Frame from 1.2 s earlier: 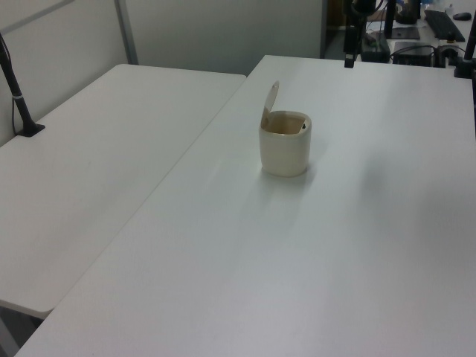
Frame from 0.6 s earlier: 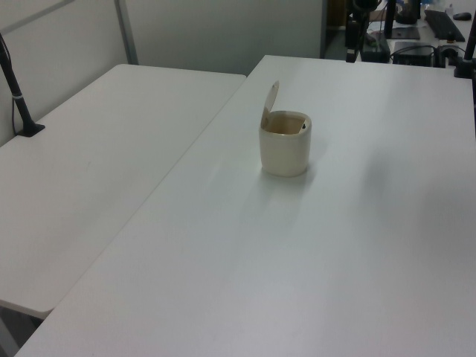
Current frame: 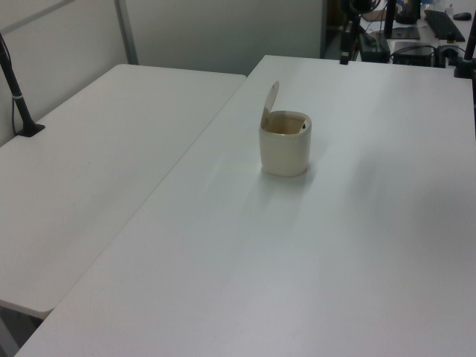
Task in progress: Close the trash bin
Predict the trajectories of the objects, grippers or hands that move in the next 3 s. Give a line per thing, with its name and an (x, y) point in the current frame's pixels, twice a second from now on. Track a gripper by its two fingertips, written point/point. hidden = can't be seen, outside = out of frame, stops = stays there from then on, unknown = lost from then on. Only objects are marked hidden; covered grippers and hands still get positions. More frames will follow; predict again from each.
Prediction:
cream trash bin lid: (270, 103) (270, 103) (270, 103) (272, 105) (279, 113) (283, 123) (283, 123)
gripper: (347, 59)/(344, 64) (300, 52)/(300, 52) (263, 71)/(262, 71) (266, 87)/(266, 87) (281, 106)/(281, 106) (287, 124)/(287, 124) (291, 119)/(291, 120)

